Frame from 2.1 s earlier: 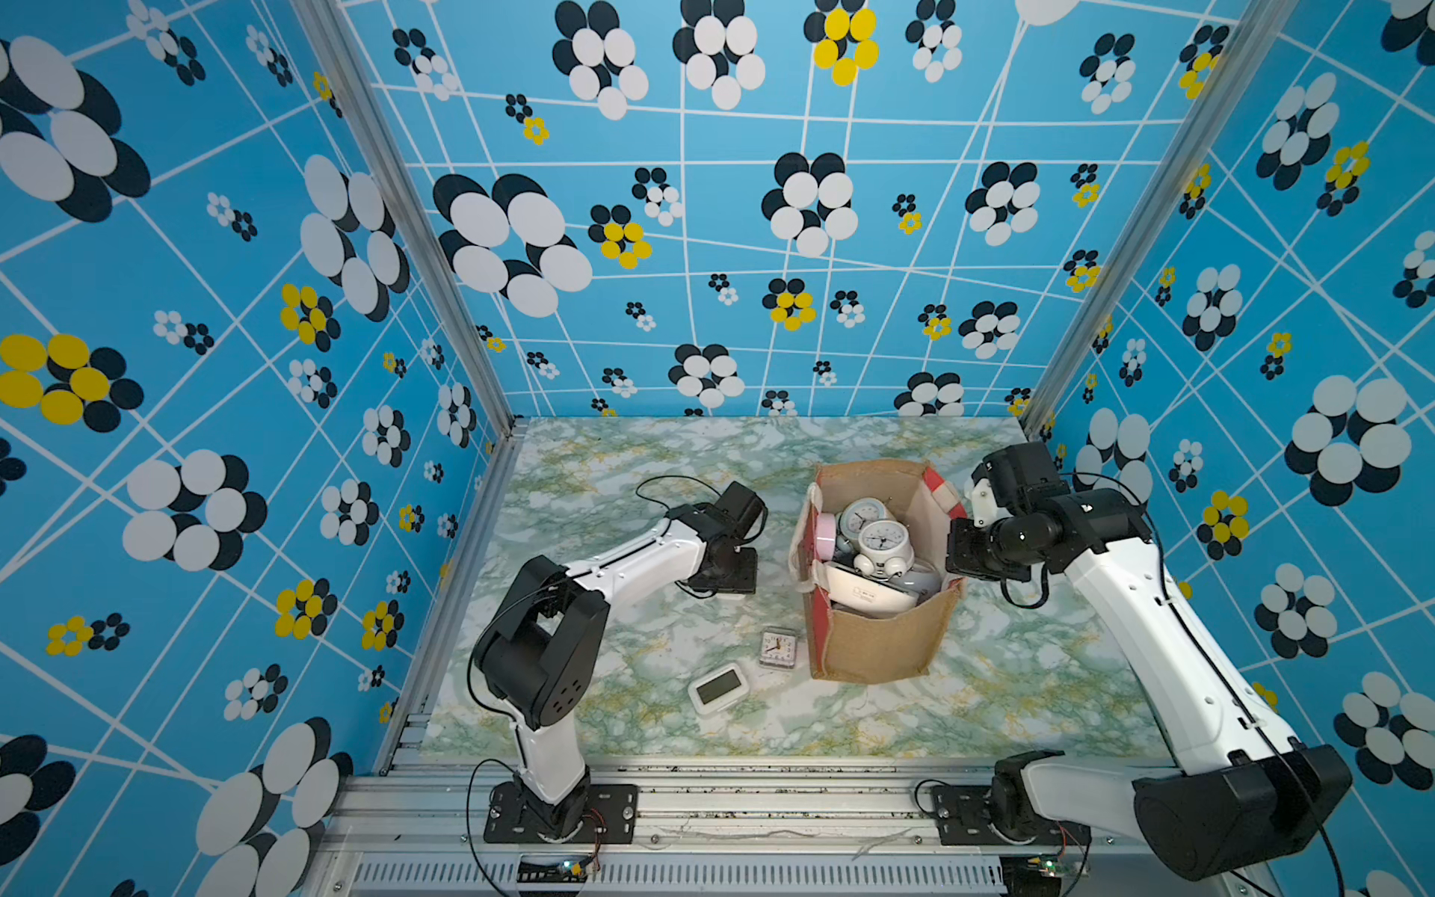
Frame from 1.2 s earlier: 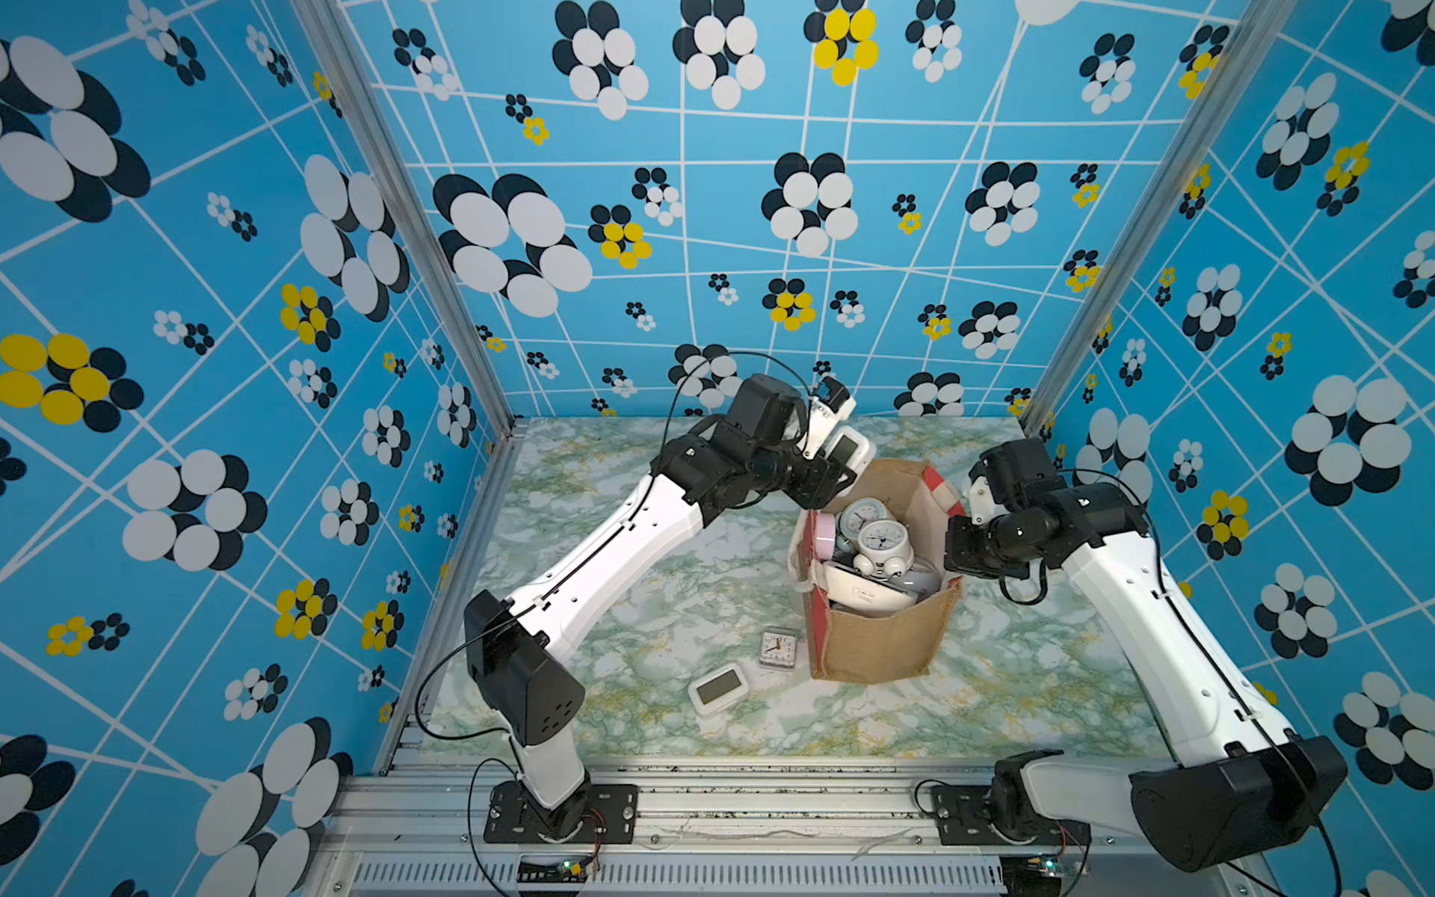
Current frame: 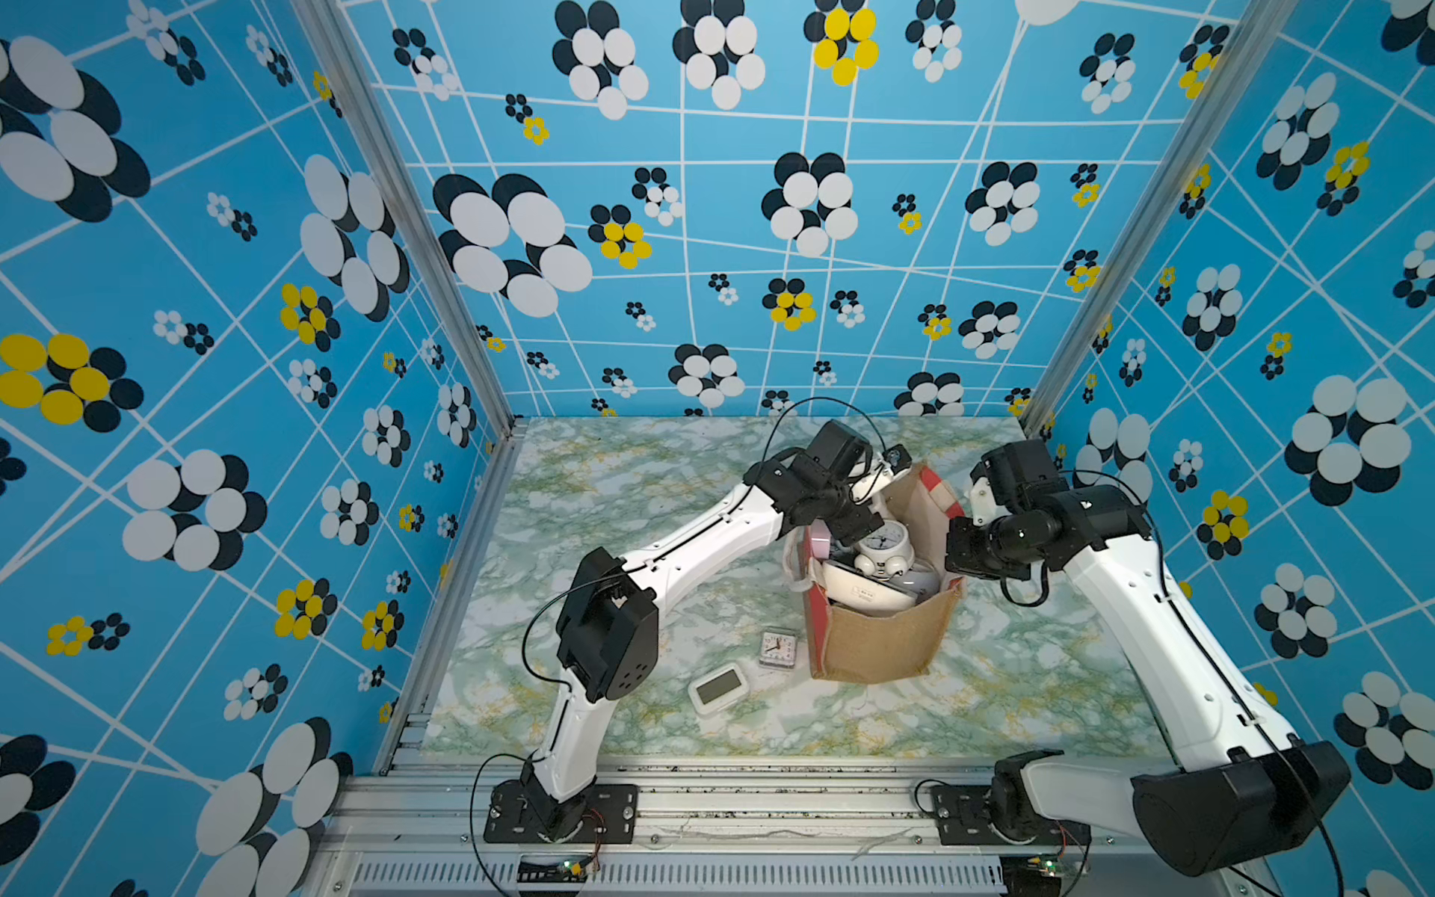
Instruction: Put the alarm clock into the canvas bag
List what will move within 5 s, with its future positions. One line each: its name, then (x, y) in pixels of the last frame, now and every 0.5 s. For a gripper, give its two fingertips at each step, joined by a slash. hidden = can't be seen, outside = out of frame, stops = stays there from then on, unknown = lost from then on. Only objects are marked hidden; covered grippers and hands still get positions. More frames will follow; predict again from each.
robot's left gripper: (852, 482)/(877, 523) (855, 475)/(881, 514) (837, 483)/(869, 510) (778, 539)/(810, 564) (722, 630)/(755, 652) (697, 674)/(742, 702) (702, 684)/(742, 712) (709, 692)/(737, 713) (714, 672)/(742, 690) (722, 602)/(753, 614) (768, 512)/(799, 526)

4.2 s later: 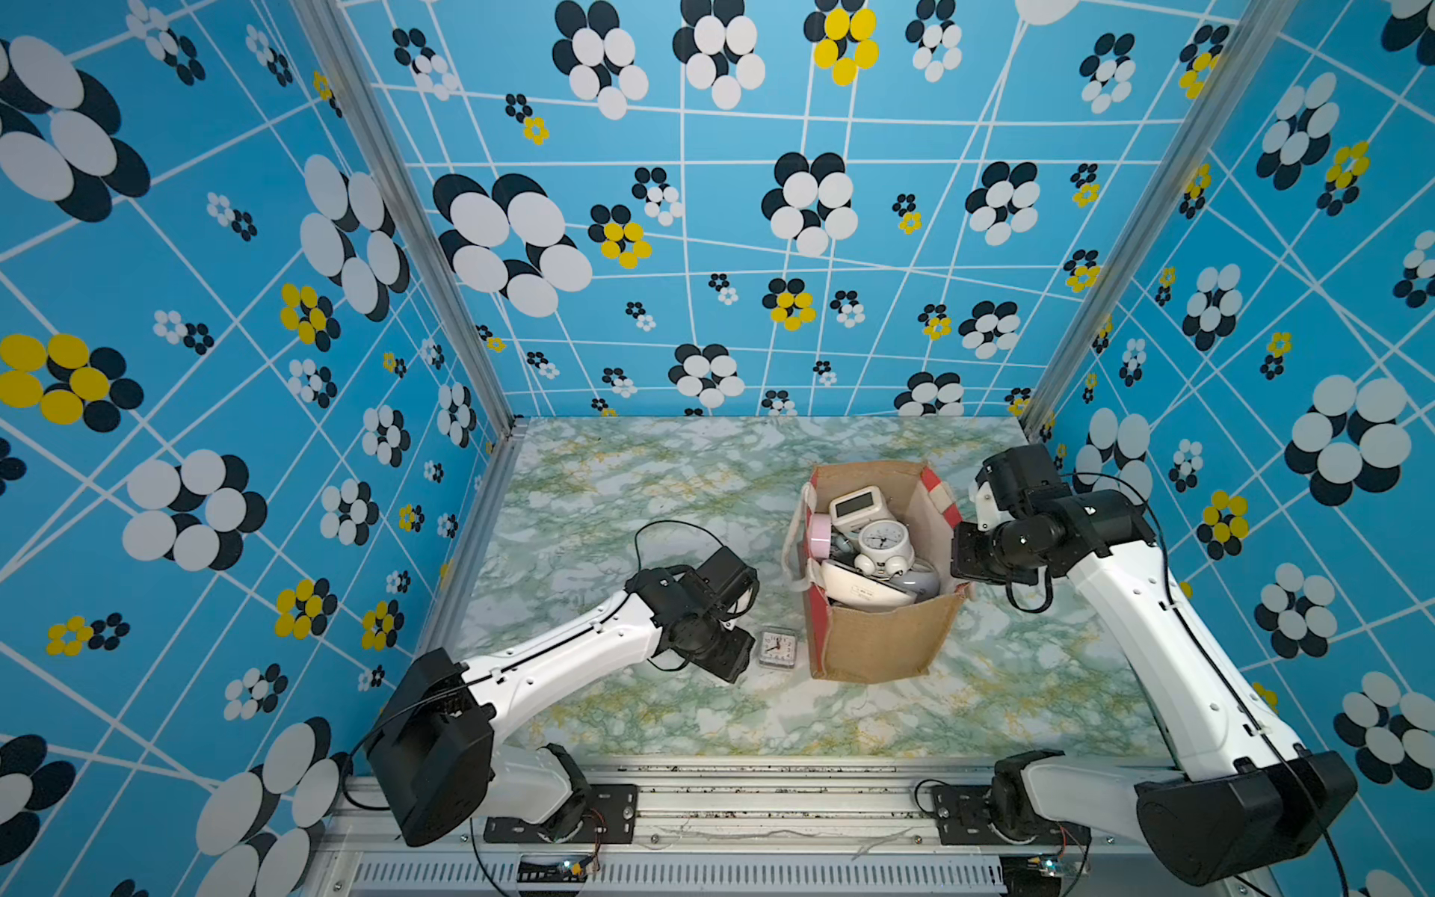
robot's left gripper: (715, 651)/(744, 666) (730, 568)/(761, 580) (802, 506)/(831, 521) (903, 568)/(925, 592) (899, 615)/(917, 639) (884, 609)/(919, 652) (894, 579)/(926, 611) (839, 547)/(872, 574) (770, 588)/(804, 617) (777, 625)/(788, 681) (776, 625)/(778, 682)

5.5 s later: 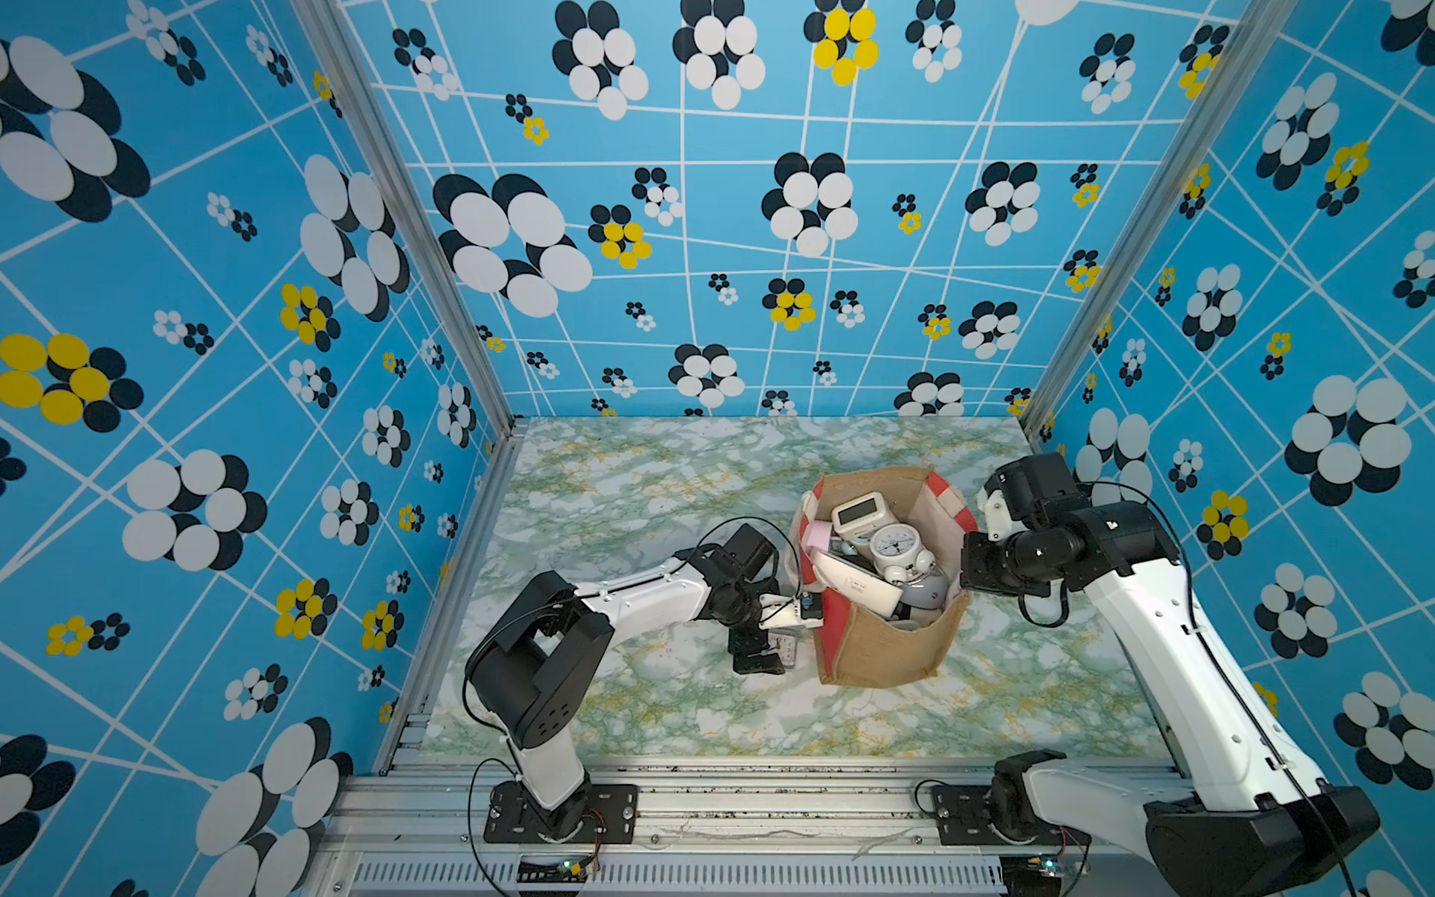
small square analog alarm clock: (778, 648) (778, 648) (777, 648) (772, 628) (788, 577) (820, 537) (867, 521) (906, 510) stops
robot's left gripper: (781, 617)/(781, 672) (776, 627)/(774, 670) (773, 633)/(771, 667) (765, 614)/(766, 652) (769, 568)/(775, 610) (825, 502)/(834, 544) (890, 497)/(900, 532) (897, 486)/(912, 531) (891, 457)/(915, 503) (803, 459)/(848, 479) (797, 523)/(830, 525)
robot's right gripper: (966, 576)/(968, 576) (966, 575)/(968, 575) (966, 575)/(968, 575) (966, 575)/(968, 575) (968, 575)/(969, 576) (968, 575)/(969, 576) (968, 575)/(969, 576) (967, 577)/(969, 577) (965, 575)/(970, 576) (958, 544)/(986, 548) (948, 535)/(974, 539)

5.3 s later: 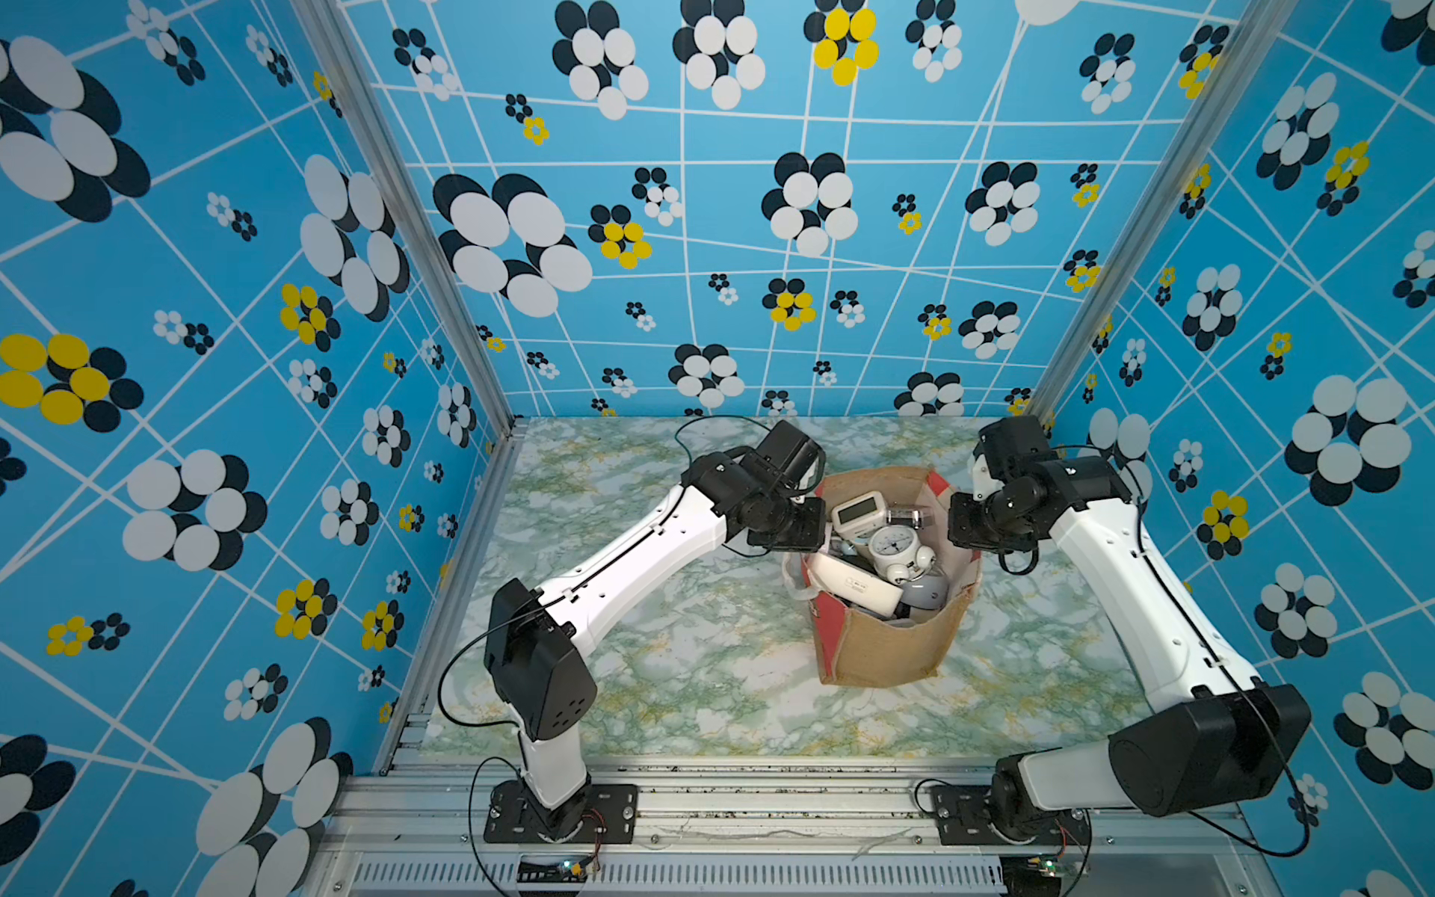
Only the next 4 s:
canvas bag with red sides: (886, 576) (879, 572) (810, 540) (785, 526) stops
white digital alarm clock: (859, 516) (857, 509) (801, 481) (776, 470) stops
small square analog alarm clock: (906, 518) (901, 514) (840, 489) (816, 485) stops
white twin-bell alarm clock: (897, 549) (890, 545) (822, 519) (795, 505) stops
long white clock: (854, 585) (848, 581) (794, 553) (771, 538) stops
robot's left gripper: (806, 541)/(824, 541) (804, 534)/(806, 534) (742, 493)/(744, 493) (746, 487)/(747, 487) (714, 459)/(734, 454) (608, 502)/(661, 493) (572, 550)/(627, 548) (581, 541)/(632, 542) (588, 537)/(638, 542)
robot's right gripper: (950, 535)/(969, 538) (933, 533)/(934, 533) (852, 504)/(852, 504) (838, 491)/(839, 491) (847, 447)/(872, 449) (914, 481)/(975, 488) (933, 535)/(990, 536) stops

